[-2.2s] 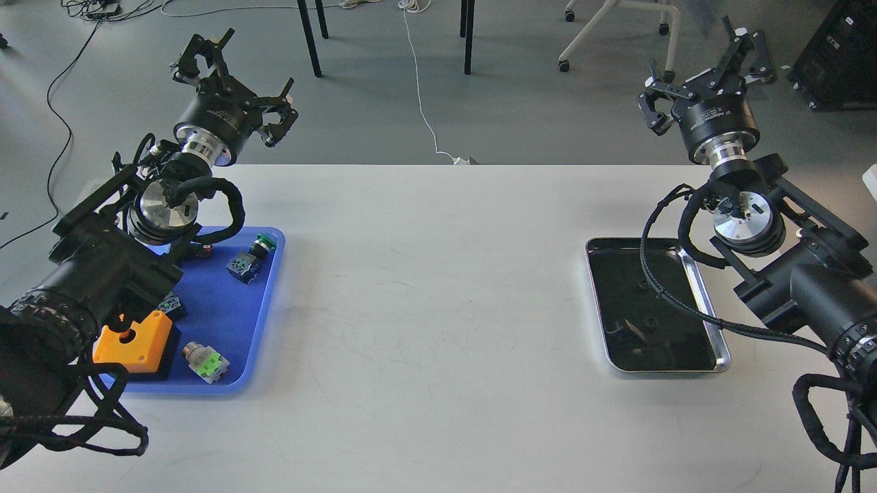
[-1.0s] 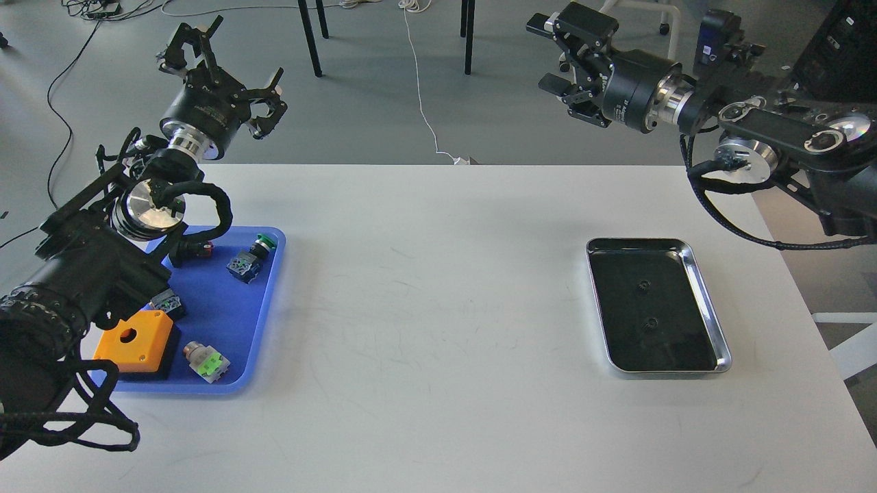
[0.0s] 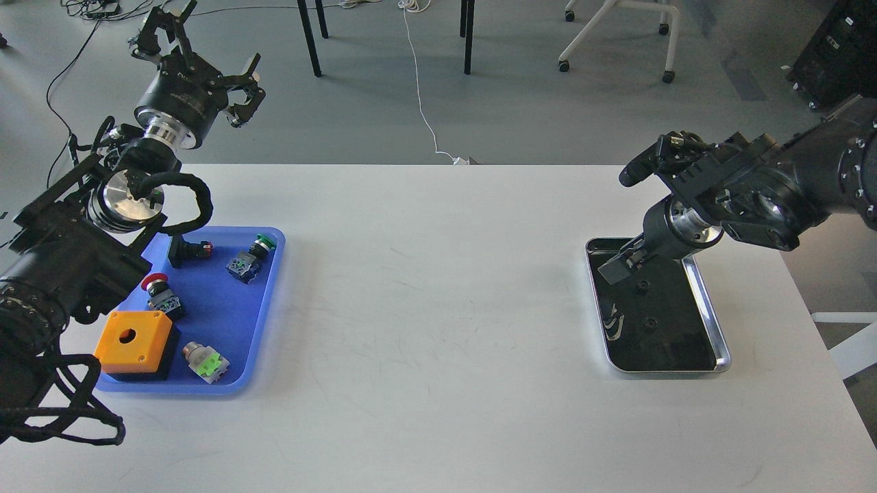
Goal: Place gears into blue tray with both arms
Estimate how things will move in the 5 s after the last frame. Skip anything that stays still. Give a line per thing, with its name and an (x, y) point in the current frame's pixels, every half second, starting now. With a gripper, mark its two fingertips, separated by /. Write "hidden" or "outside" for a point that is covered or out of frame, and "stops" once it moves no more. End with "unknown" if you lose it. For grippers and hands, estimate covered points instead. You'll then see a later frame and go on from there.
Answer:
small black gear: (644, 285) (644, 285) (644, 285) (637, 288) (634, 282) (595, 265) (483, 268) (476, 302) (477, 314) stops
robot's left gripper: (191, 9)/(251, 55) outside/(256, 44) outside/(244, 30) outside/(249, 36) outside/(246, 37) outside/(244, 38) outside/(240, 40) (182, 1)/(242, 50) (185, 3)/(245, 52) (180, 5)/(240, 54) outside/(304, 40)
robot's right gripper: (611, 273)/(644, 247) (634, 297)/(661, 278) (628, 294)/(648, 281) (626, 292)/(646, 279) (634, 289)/(642, 284) (599, 247)/(607, 242) (470, 260)/(477, 256) (470, 302)/(477, 298) (460, 314)/(485, 300) (395, 239)/(436, 229) (572, 75)/(586, 115)

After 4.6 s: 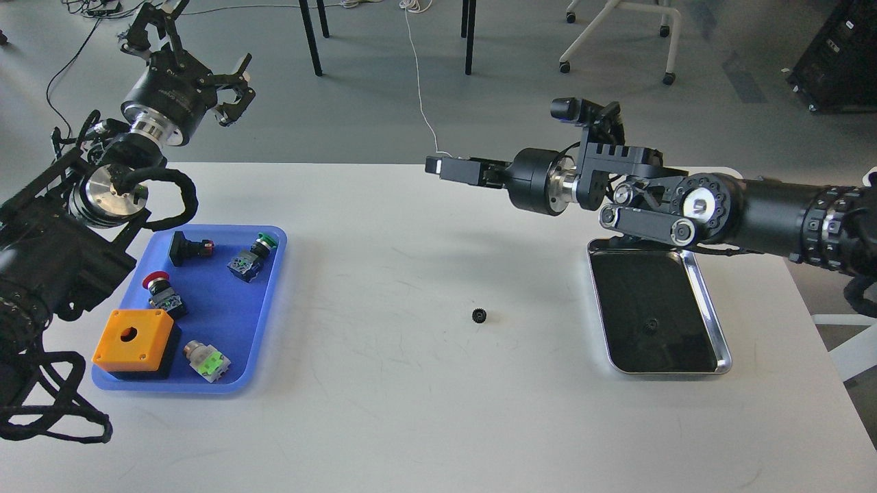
small black gear: (478, 315) (474, 315) (478, 315) hidden (478, 315) (478, 315) (480, 318) (307, 276) (224, 272) (227, 286) (232, 289)
robot's left gripper: (185, 6)/(244, 55) outside/(328, 43) (546, 123)/(512, 155) (571, 291)/(533, 254) (500, 327)/(480, 293) (491, 323)/(480, 306) (486, 323)/(482, 316) (359, 218)/(353, 213) (212, 276)/(204, 273) (237, 283)/(203, 265) (200, 63)/(171, 88)
robot's right gripper: (432, 162)/(471, 167) (612, 67)/(616, 113) (766, 115)/(721, 168) (800, 161)/(749, 208) (791, 160)/(740, 208) (794, 157)/(742, 205) (794, 156)/(743, 204) (810, 150)/(758, 200) (807, 146)/(754, 195) (827, 141)/(772, 192) (803, 101)/(772, 160)

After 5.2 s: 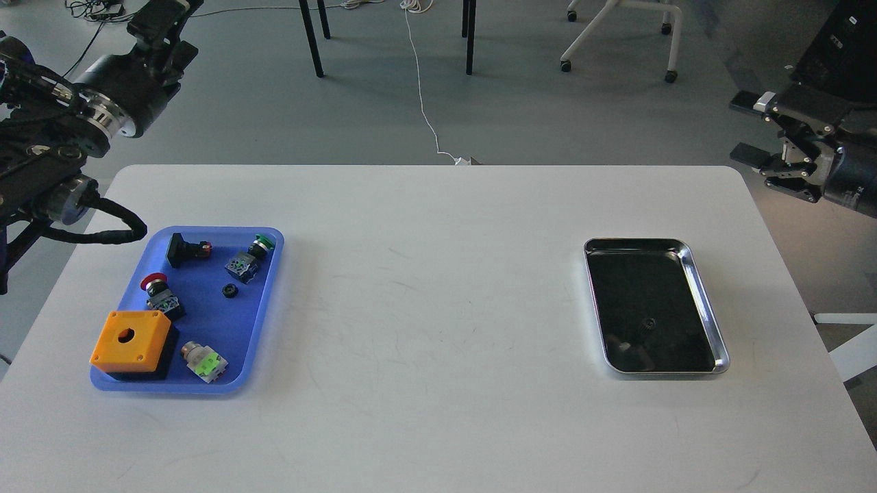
small black gear: (651, 323) (651, 323) (651, 323) (651, 323) (651, 323) (637, 332) (632, 340) (626, 317) (531, 321) (430, 360) (418, 336)
robot's left gripper: outside/(188, 43) outside/(226, 42) outside/(237, 41) outside/(234, 46) outside/(234, 46) outside/(226, 45) outside/(209, 41) outside/(205, 41) outside/(201, 39) outside/(200, 49) outside/(203, 56)
robot's right gripper: (725, 104)/(728, 150) (566, 261)/(603, 239) (642, 325)/(670, 286) (653, 336)/(671, 311) (634, 348)/(649, 327) (626, 336)/(641, 315) (627, 346)/(638, 330) (637, 340)/(644, 331) (536, 319)/(542, 310) (422, 364)/(428, 355) (410, 349)/(429, 322)

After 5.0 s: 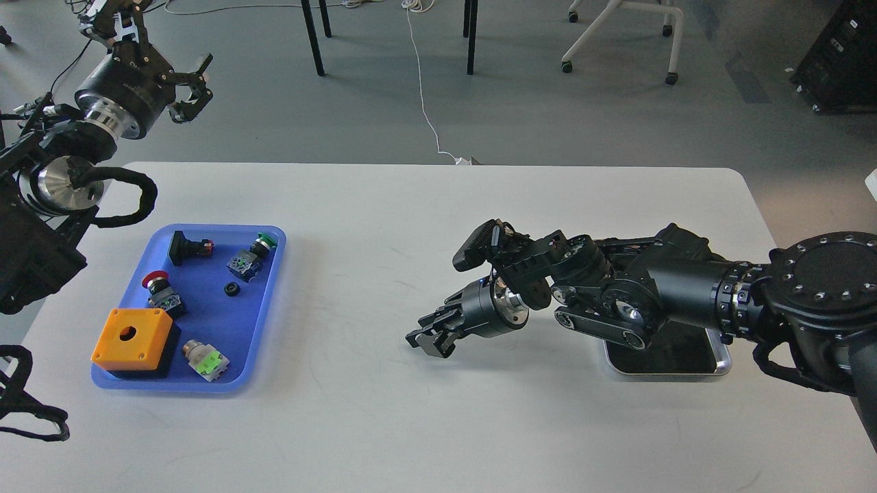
small black gear: (418, 336) (418, 334) (418, 333) (418, 333) (418, 333) (418, 333) (410, 330) (337, 305) (265, 280) (214, 298) (215, 312)
robot's left gripper: outside/(203, 56) (128, 5)/(178, 64) (242, 19)/(258, 81) (425, 173)/(394, 189) (436, 316)/(412, 272) (438, 339)/(424, 310) (430, 343)/(419, 322) (420, 333)/(417, 328) (278, 282)/(274, 276) (219, 300)/(210, 292) (232, 304)/(207, 282)
robot's right gripper: (409, 348)/(429, 322) (389, 237)/(426, 218) (572, 98)/(585, 135) (704, 91)/(665, 143) (764, 148)/(711, 194) (770, 158)/(717, 203) (765, 161)/(713, 207) (770, 159)/(719, 205) (779, 156)/(727, 202) stops

